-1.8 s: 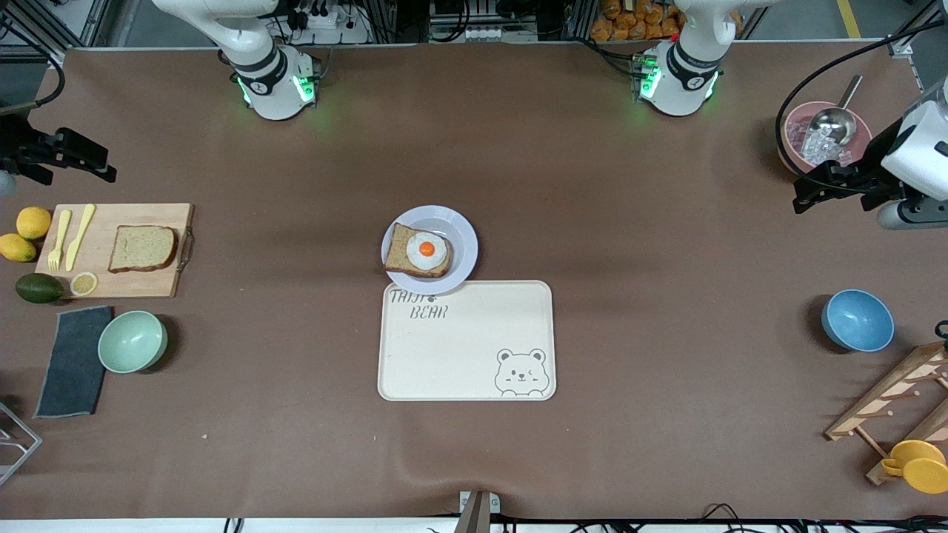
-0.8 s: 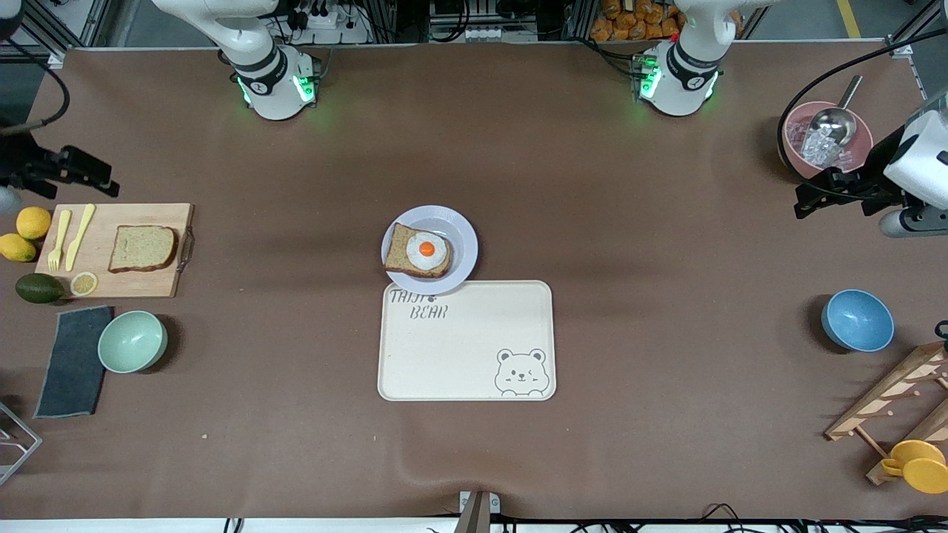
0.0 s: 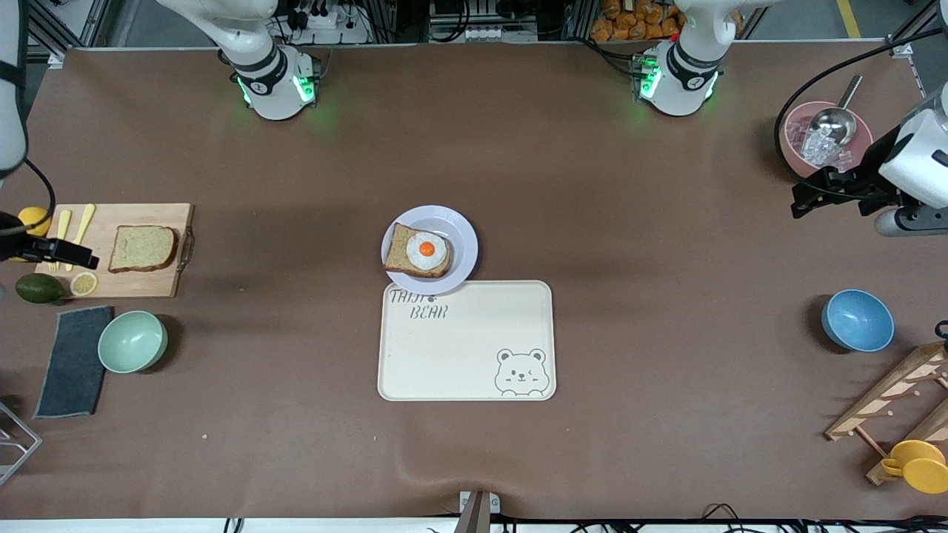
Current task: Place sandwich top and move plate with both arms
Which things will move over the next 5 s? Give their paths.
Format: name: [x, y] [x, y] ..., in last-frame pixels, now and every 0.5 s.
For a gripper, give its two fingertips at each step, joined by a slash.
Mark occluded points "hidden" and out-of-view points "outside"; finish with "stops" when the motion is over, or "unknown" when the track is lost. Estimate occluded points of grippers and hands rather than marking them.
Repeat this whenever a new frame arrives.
plain bread slice: [142, 247] [142, 247] [142, 247] [142, 247] [141, 247] [141, 247] [138, 250] [147, 257] [162, 265] [233, 258] [332, 243]
robot's left gripper: [796, 213]/[858, 210] [792, 215]/[853, 213] [784, 215]/[845, 213] [786, 215]/[847, 213] [792, 216]/[852, 213] [790, 221]/[850, 218] [793, 222]/[852, 219] [792, 223]/[851, 220] [792, 223]/[851, 220] [789, 225]/[847, 221] [752, 251]/[799, 247]
robot's right gripper: [43, 258]/[94, 264] [61, 272]/[103, 276] [75, 267]/[113, 268] [85, 252]/[119, 253] [109, 252]/[132, 252] [116, 252]/[130, 252] [111, 256]/[113, 256] [93, 257]/[96, 257] [112, 269]/[115, 268] [224, 272]/[226, 271] [349, 241]/[352, 240]

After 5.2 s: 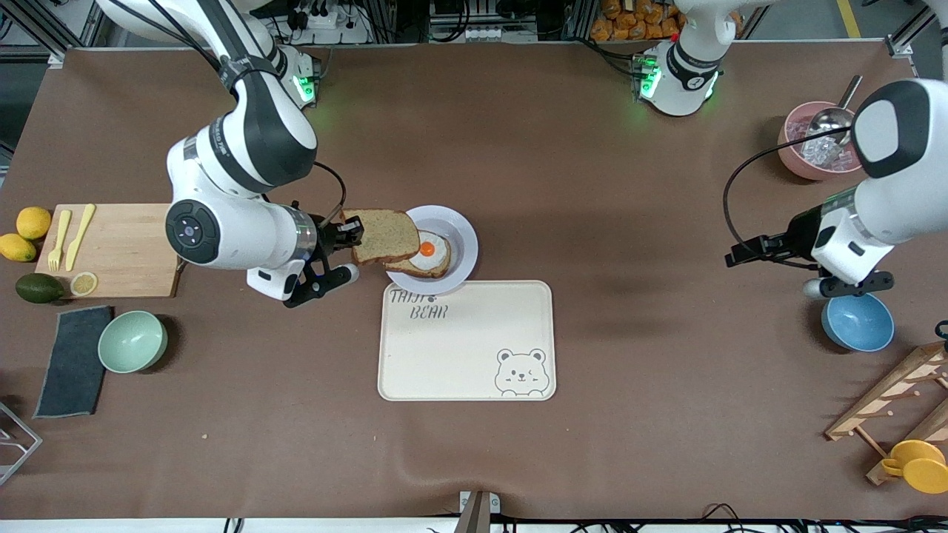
plain bread slice: [381, 235] [405, 231] [410, 249] stops
robot's left gripper: [731, 261]/[772, 257] [692, 282]/[725, 276] [662, 300]/[688, 295] [638, 308]/[657, 305] [625, 313]/[642, 309] [595, 297]/[609, 295] [569, 271]/[577, 275] [536, 251]/[541, 260] [503, 240]/[511, 251] [495, 240]/[504, 253] [483, 243]/[494, 254]
robot's right gripper: [354, 241]/[358, 239] [382, 235]/[385, 233] [381, 253]/[384, 252] [391, 260]/[393, 260] [386, 253]/[394, 252] [362, 259]/[394, 256] [276, 276]/[310, 276] [166, 267]/[211, 265] [85, 219]/[137, 219] [43, 198]/[97, 199] [43, 192]/[100, 193]

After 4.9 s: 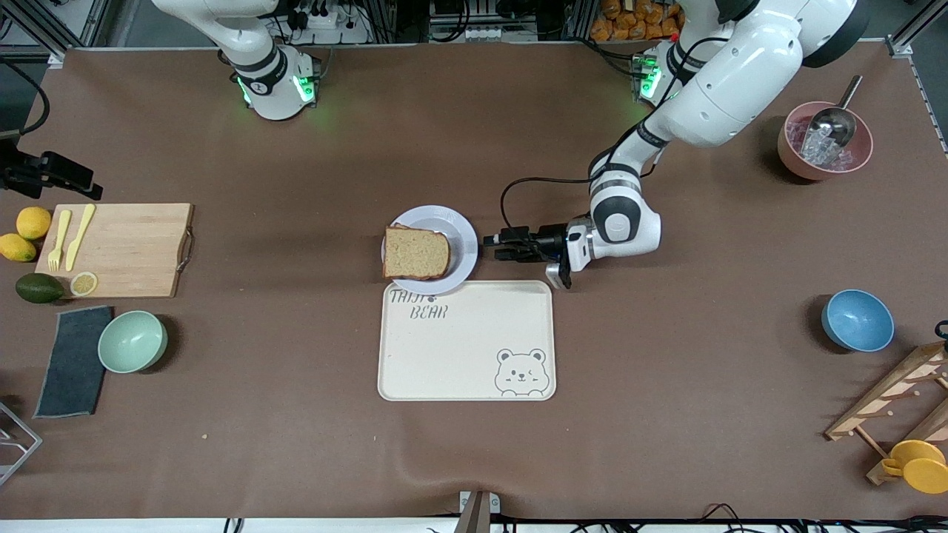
robot's left gripper: [484, 243]/[494, 254] [479, 240]/[489, 251] [473, 237]/[483, 246] [468, 238]/[477, 248] [464, 241]/[472, 250] [464, 242]/[470, 250] [461, 244]/[466, 250] [461, 248]/[461, 249] [461, 248]/[461, 249] [453, 242]/[453, 243] [453, 246]/[454, 247]
robot's right gripper: [42, 193]/[98, 194] [44, 185]/[104, 183] [38, 181]/[100, 180] [37, 180]/[99, 179] [38, 176]/[97, 173] [25, 175]/[86, 175] [18, 173]/[81, 174] [32, 177]/[94, 176] stops

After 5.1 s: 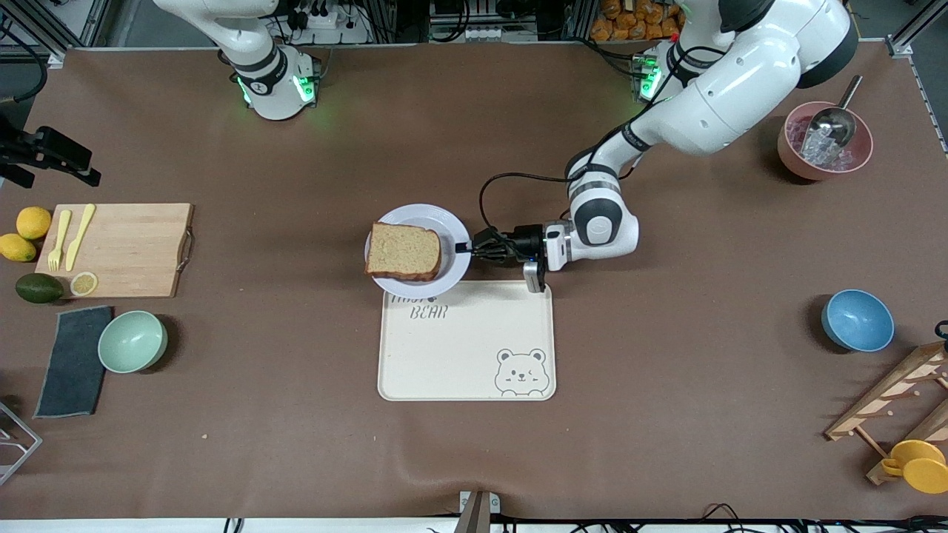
plain bread slice: [403, 250] [425, 283] [447, 312] [463, 320] [479, 328] [493, 335] stops
round white plate: [418, 252] [440, 282] [464, 308] [478, 315] [492, 322] [505, 329] stops
toast with fried egg: [406, 253] [426, 285] [449, 312] [464, 319] [480, 326] [495, 333] stops
robot's left gripper: [456, 249]/[456, 250] [479, 276]/[479, 276] [500, 300]/[501, 300] [540, 322]/[540, 322] [549, 326]/[549, 327] [542, 322]/[542, 322] [542, 322]/[542, 322] [549, 322]/[551, 327] [557, 323]/[559, 329] [573, 326]/[577, 329] [602, 331]/[607, 333]

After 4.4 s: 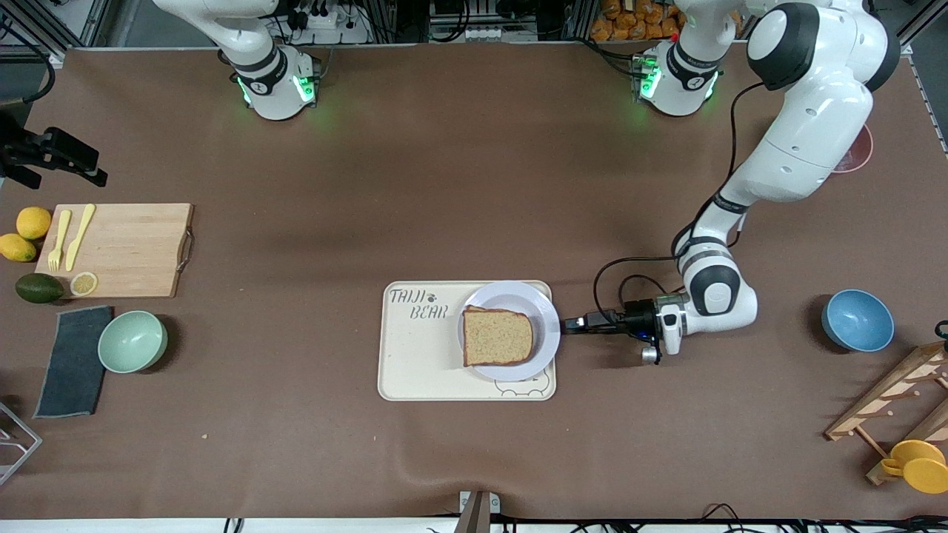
robot's left gripper: [567, 326]/[570, 329] [597, 331]/[602, 333] [622, 333]/[629, 332] [650, 328]/[664, 325] [698, 305]/[732, 307] [776, 258]/[830, 263] [818, 246]/[877, 250] [839, 208]/[904, 210] [842, 184]/[908, 182] [841, 184]/[906, 182] [836, 186]/[900, 181]

